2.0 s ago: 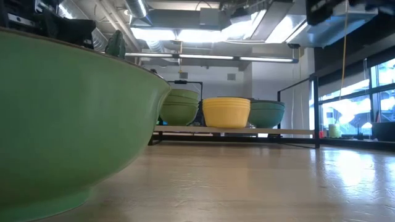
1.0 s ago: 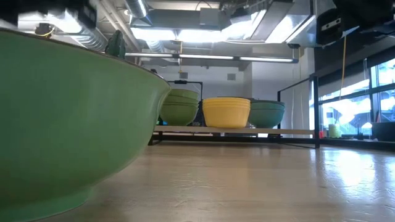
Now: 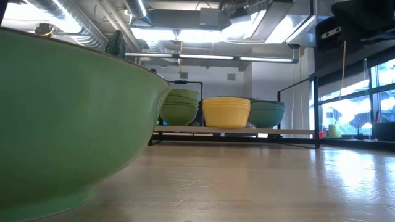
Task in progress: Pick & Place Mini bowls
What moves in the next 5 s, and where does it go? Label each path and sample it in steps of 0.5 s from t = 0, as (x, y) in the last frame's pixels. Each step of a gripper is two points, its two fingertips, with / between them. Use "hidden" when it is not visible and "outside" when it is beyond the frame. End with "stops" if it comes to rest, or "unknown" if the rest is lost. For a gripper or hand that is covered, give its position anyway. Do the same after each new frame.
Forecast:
light green mini bowl: (59, 118) (59, 118) (59, 118) (59, 118) (59, 118) (59, 118) (60, 63) hidden hidden (120, 12) (112, 24)
robot's left gripper: outside (170, 21)/(149, 10) (130, 50)/(82, 27) (134, 97)/(89, 78) (124, 117)/(70, 99) (122, 136)/(76, 126) (82, 112)/(79, 111) outside outside (121, 21)/(121, 20) (113, 37)/(113, 36)
robot's right gripper: outside outside (328, 1)/(327, 2) (328, 1)/(327, 2) (328, 4)/(327, 4) (328, 5)/(327, 5) (328, 5)/(327, 6) (328, 7)/(327, 8) (328, 9)/(327, 10) stops

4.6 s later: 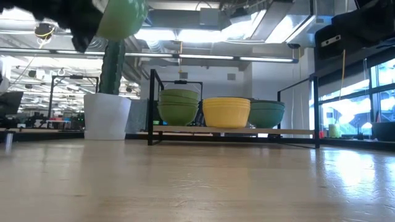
light green mini bowl: (120, 12) (110, 27) (101, 41) (102, 28) (101, 5) hidden (200, 37) (194, 51) (185, 75) (182, 87) (180, 96)
robot's left gripper: (120, 27)/(120, 27) (108, 38)/(108, 38) (99, 57)/(99, 57) (100, 57)/(100, 57) outside outside outside (185, 68)/(185, 68) (172, 79)/(173, 79) (172, 84)/(172, 84) (171, 88)/(172, 88)

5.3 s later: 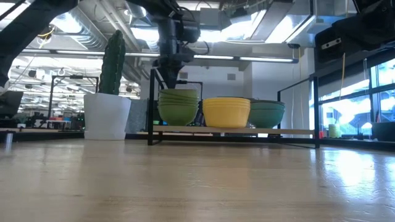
robot's left gripper: (169, 87)/(171, 87) (168, 34)/(169, 31) outside outside (84, 0)/(84, 0) (92, 47)/(92, 47) (97, 51)/(96, 51) stops
robot's right gripper: (328, 16)/(327, 17) (340, 10)/(338, 10) outside outside (327, 10)/(327, 10) (330, 9)/(329, 10) (329, 12)/(329, 12) stops

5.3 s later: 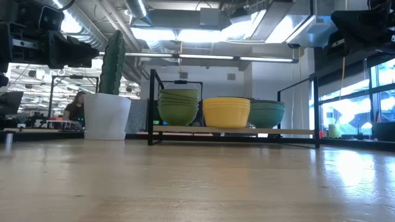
robot's right gripper: (329, 13)/(329, 13) (329, 13)/(329, 13) (329, 13)/(329, 13) (329, 13)/(329, 13) (329, 13)/(329, 13) (329, 13)/(329, 13) (329, 13)/(329, 13) (328, 21)/(328, 21) (328, 33)/(327, 33) (328, 40)/(327, 40) (328, 40)/(327, 40)

